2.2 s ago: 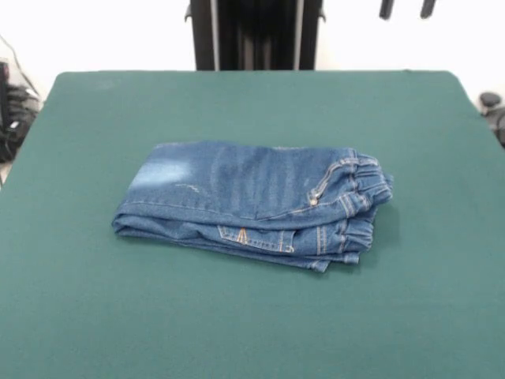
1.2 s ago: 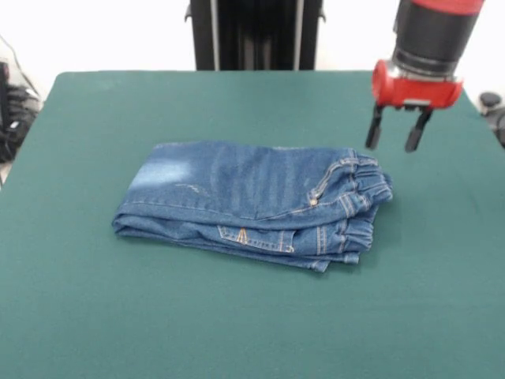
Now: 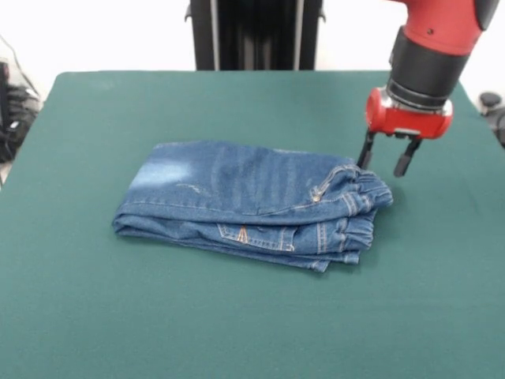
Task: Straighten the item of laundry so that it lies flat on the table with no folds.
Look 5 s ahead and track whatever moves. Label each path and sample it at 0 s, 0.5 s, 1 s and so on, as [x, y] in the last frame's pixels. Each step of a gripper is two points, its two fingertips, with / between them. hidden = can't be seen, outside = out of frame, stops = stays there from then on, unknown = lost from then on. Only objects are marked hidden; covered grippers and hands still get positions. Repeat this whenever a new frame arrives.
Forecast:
gripper: [399, 176]/[371, 172] [414, 162]/[384, 157] [411, 161]/[380, 154] [393, 177]/[364, 168] [386, 190]/[358, 179] [384, 194]/[356, 183] [368, 189]/[368, 189] [370, 187]/[370, 187] [371, 185]/[371, 185] [372, 184]/[372, 184] [392, 187]/[363, 173]

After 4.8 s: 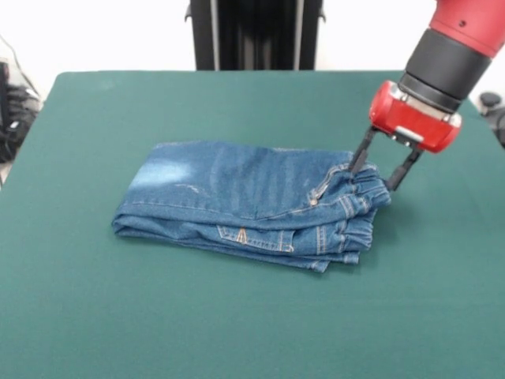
gripper: [389, 189]/[361, 176] [394, 186]/[364, 172] [396, 185]/[366, 172] [391, 198]/[361, 184] [386, 214]/[356, 201] [383, 219]/[354, 207] [384, 219]/[354, 207] [384, 219]/[354, 207] [384, 218]/[354, 206] [385, 217]/[355, 204] [388, 211]/[358, 198]

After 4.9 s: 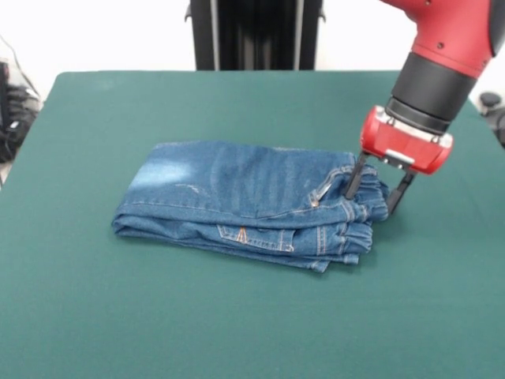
blue jeans: [256, 204] [256, 204] [256, 203] [256, 203] [256, 202] [257, 201] [261, 198] [273, 187] [297, 169] [324, 149] [340, 135]
gripper: [387, 213]/[357, 200] [388, 208]/[358, 195] [376, 202]/[348, 189] [378, 198]/[349, 185] [362, 187]/[362, 187] [369, 177]/[369, 177] [377, 154]/[377, 154] [386, 104]/[386, 104] [407, 58]/[407, 58] [443, 9]/[443, 9] outside

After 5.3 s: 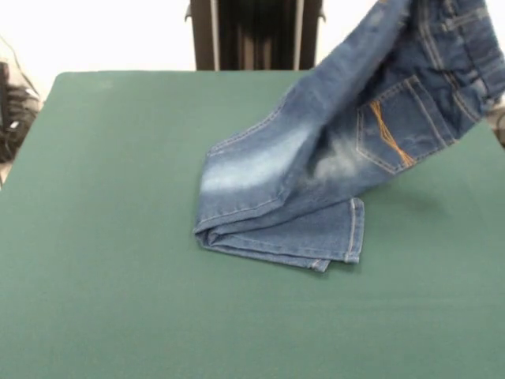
blue jeans: [344, 130] [284, 123] [251, 115] [232, 107] [187, 100] [116, 99] [69, 98] [39, 121] [39, 149] [49, 179] [61, 205]

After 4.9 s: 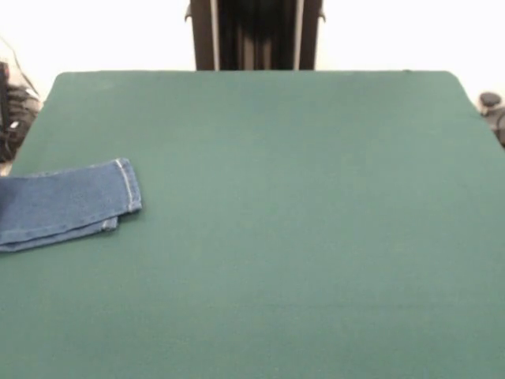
blue jeans: [63, 206] [54, 202] hidden hidden hidden [3, 100] [8, 62] [32, 68] [57, 67] [82, 73] [108, 77]

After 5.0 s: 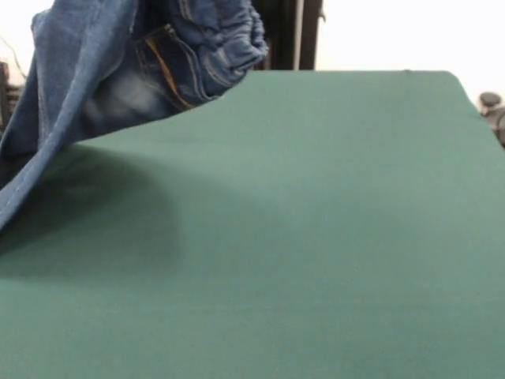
blue jeans: [108, 77] [142, 84] [166, 99] [202, 144] [225, 202] stops
gripper: outside outside outside outside outside outside outside [278, 43]/[249, 29] [269, 102]/[244, 87] [267, 125]/[243, 109] [278, 121]/[254, 105]

